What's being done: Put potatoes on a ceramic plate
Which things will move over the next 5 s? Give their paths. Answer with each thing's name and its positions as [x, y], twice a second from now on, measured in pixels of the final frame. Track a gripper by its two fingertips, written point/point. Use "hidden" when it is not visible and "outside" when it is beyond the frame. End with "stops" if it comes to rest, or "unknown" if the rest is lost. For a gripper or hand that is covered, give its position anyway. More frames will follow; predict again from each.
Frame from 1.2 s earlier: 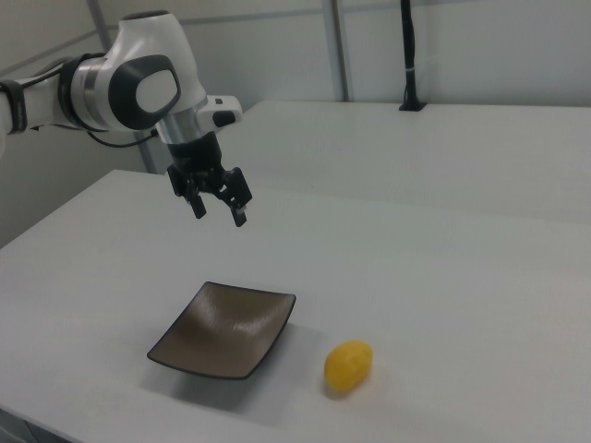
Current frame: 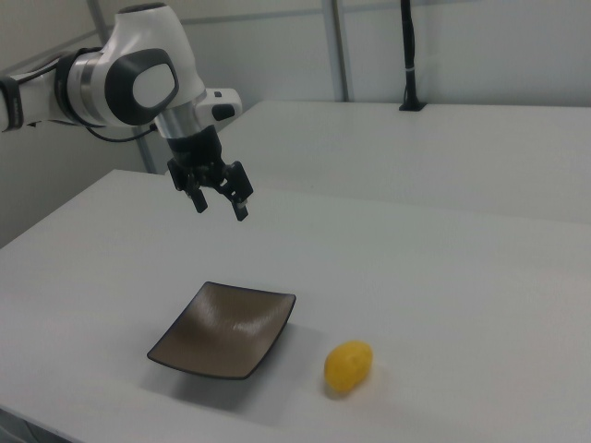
yellow potato: [348, 366] [348, 366] [348, 366] [348, 366] [348, 366] [350, 368] [353, 368] [361, 358] [362, 346] [327, 328] [291, 309]
gripper: [242, 218]/[205, 211] [253, 211]/[212, 207] [287, 221]/[246, 214] [335, 276]/[296, 262] [368, 328]/[329, 309] [375, 355]/[336, 337] [377, 377]/[341, 360] [375, 377]/[348, 364] [384, 348]/[356, 336] [355, 290]/[330, 276] [305, 285]/[280, 274]

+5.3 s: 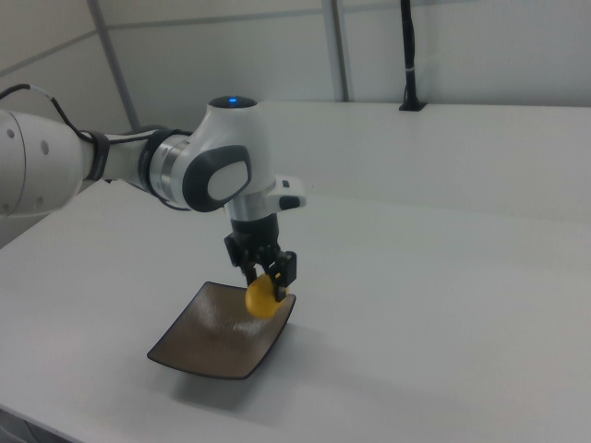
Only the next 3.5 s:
yellow potato: [266, 296] [253, 314] [240, 332] [233, 341] stops
gripper: [281, 299]/[255, 288] [273, 307]/[243, 295] [276, 301]/[239, 287] [248, 264]/[209, 252] [234, 218]/[196, 210] [239, 229]/[202, 223] [240, 225]/[203, 220] [242, 221]/[205, 216]

